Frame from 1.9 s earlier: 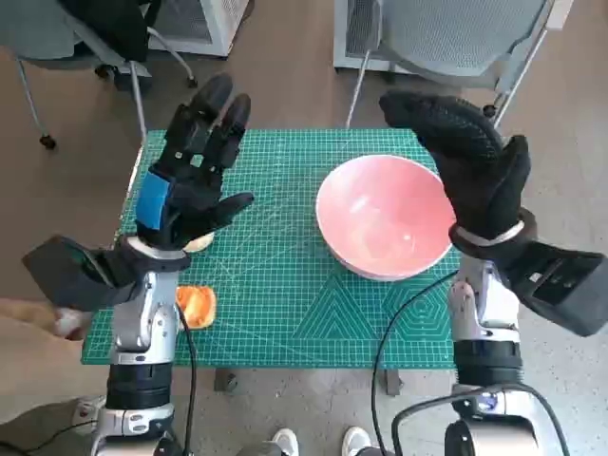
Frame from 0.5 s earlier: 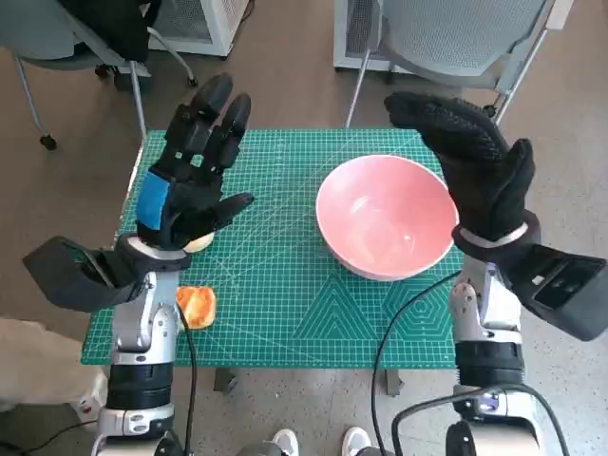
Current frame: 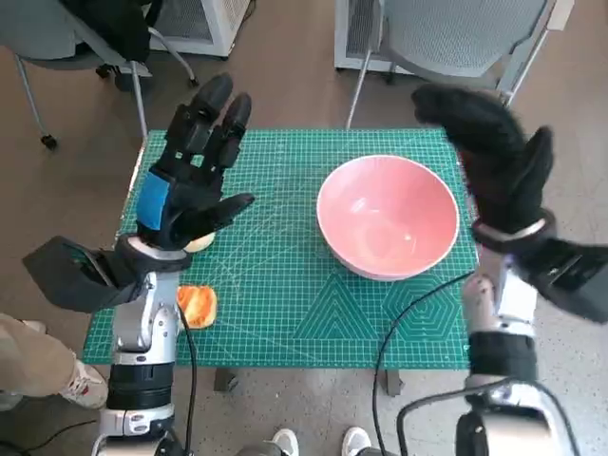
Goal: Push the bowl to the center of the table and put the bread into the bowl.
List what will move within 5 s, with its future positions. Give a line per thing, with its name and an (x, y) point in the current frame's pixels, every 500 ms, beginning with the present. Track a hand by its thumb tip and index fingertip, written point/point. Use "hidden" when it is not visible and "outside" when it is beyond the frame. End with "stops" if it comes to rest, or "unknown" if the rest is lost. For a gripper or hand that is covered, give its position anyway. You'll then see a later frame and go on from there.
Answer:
pink bowl: (386, 218) (386, 218) (386, 218) (386, 218) (386, 218) (386, 218) (386, 218) (382, 219) (371, 222) (361, 226) (350, 230)
hand on the right: (545, 127)/(415, 93) (567, 105)/(476, 85) (572, 99)/(509, 90) (555, 121)/(501, 119) (546, 144)/(497, 145) (541, 158)/(494, 160) (525, 165)/(480, 168) (502, 166)/(460, 170) (482, 166)/(441, 171) (462, 165)/(424, 171) (448, 163)/(410, 169)

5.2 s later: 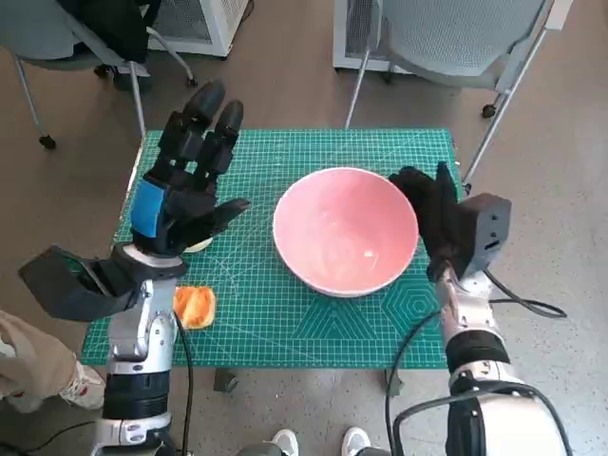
pink bowl: (346, 232) (334, 237) (329, 239) (324, 241) stops
hand on the left: (248, 203)/(219, 83) (247, 203)/(218, 85) (244, 204)/(214, 85) (242, 205)/(210, 87) (238, 207)/(204, 87) (233, 207)/(198, 84) (227, 208)/(192, 82) (219, 240)/(195, 110) (185, 294)/(185, 166) (172, 315)/(185, 209) (182, 313)/(201, 240)
hand on the right: (443, 162)/(405, 169) (427, 160)/(390, 166) (420, 156)/(384, 162) (415, 151)/(378, 158) (426, 148)/(372, 146) (447, 145)/(367, 130) (468, 143)/(361, 115) (481, 142)/(363, 108) (483, 142)/(365, 107) (480, 142)/(363, 110) (475, 143)/(359, 114)

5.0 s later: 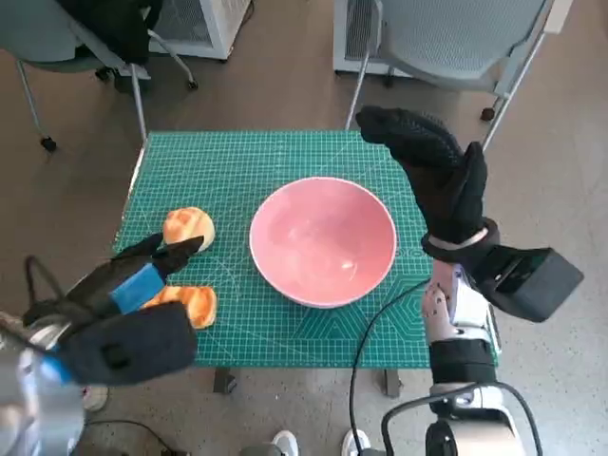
long ridged bread: (174, 308) (174, 308) hidden (174, 308) (176, 306) (179, 293) (181, 284) hidden hidden hidden (226, 183)
hand on the left: (182, 313)/(201, 240) (188, 321)/(202, 244) (182, 325)/(203, 251) (180, 331)/(202, 259) (181, 332)/(203, 261) (183, 322)/(201, 259) (184, 315)/(200, 259) (185, 317)/(202, 264) (193, 298)/(215, 242) (205, 265)/(235, 201) (218, 231)/(255, 160)

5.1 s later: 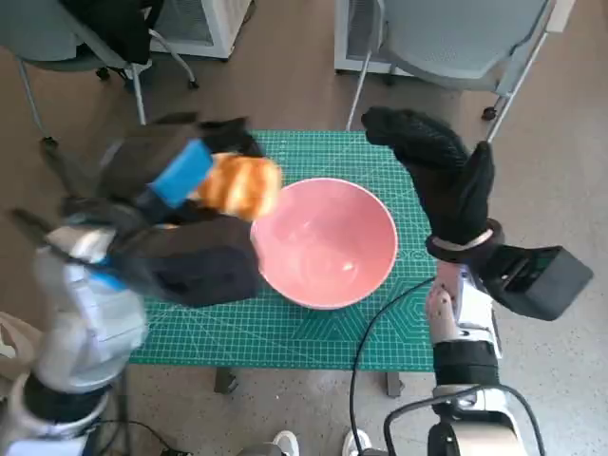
long ridged bread: (226, 183) (287, 187) (313, 195) (324, 230) (324, 242) (323, 246) stops
hand on the left: (220, 224)/(259, 152) (278, 226)/(320, 157) (305, 231)/(345, 172) (308, 237)/(353, 182) (275, 232)/(322, 158) (234, 225)/(281, 125) (179, 225)/(212, 120) (167, 235)/(190, 137) (169, 245)/(186, 157) (176, 246)/(195, 168) (182, 243)/(200, 177)
hand on the right: (485, 143)/(365, 115) (491, 142)/(370, 113) (494, 144)/(372, 115) (499, 144)/(377, 113) (500, 144)/(378, 113) (499, 144)/(377, 113) (496, 144)/(376, 114) stops

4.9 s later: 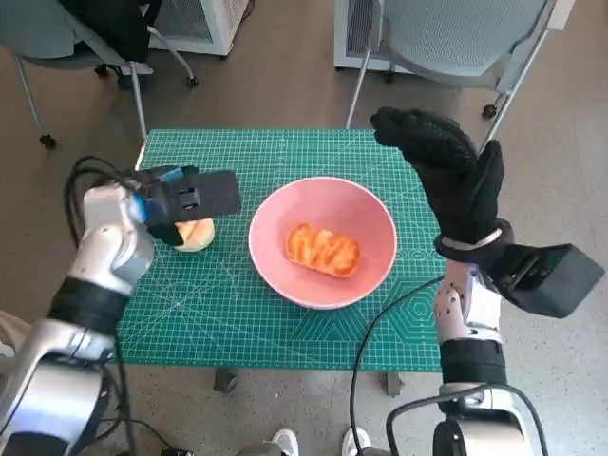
round bread bun: (188, 229) (188, 229) (188, 229) (188, 229) (190, 230) (192, 231) (190, 231) (187, 232) (183, 234) (187, 180) (218, 159)
hand on the left: (180, 243)/(198, 174) (189, 244)/(206, 185) (191, 250)/(209, 190) (187, 257)/(207, 195) (189, 259)/(207, 197) (193, 254)/(208, 197) (192, 253)/(206, 201) (187, 255)/(205, 204) (181, 259)/(201, 204) (188, 209)/(212, 152) (213, 193)/(244, 138)

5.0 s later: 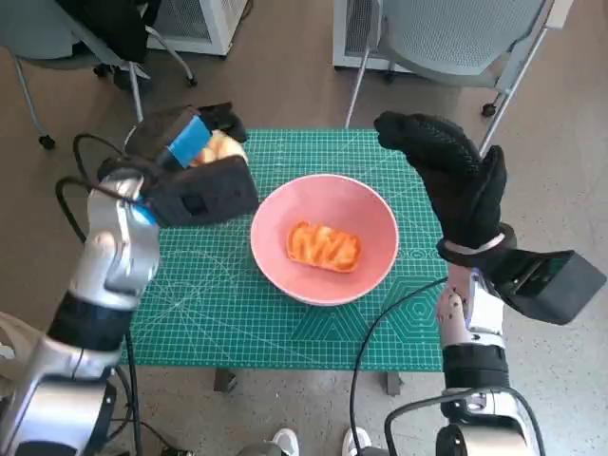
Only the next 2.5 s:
round bread bun: (218, 159) (256, 174) (295, 189) (313, 198) stops
hand on the left: (213, 193)/(244, 138) (249, 208)/(286, 155) (286, 223)/(327, 171) (300, 226)/(348, 173) (313, 209)/(346, 131) (311, 178)/(313, 72)
hand on the right: (496, 147)/(377, 120) (497, 147)/(378, 119) (498, 146)/(380, 119) (502, 148)/(382, 122) (504, 147)/(382, 120) (508, 141)/(385, 115)

